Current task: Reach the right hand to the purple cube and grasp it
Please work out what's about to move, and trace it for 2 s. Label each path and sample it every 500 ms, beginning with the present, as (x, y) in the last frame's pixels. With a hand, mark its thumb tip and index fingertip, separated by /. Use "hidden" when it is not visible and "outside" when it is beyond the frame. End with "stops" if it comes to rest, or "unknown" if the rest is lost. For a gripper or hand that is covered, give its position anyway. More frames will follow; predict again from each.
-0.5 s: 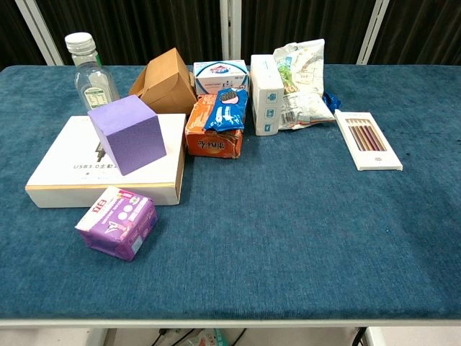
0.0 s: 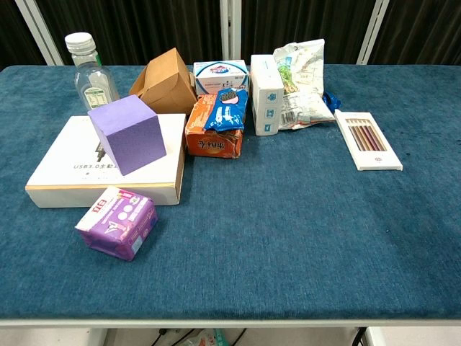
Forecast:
right robot hand: outside (328, 122)/(287, 22) (176, 120)/(115, 33) (138, 150)/(84, 76) (133, 156)/(101, 110)

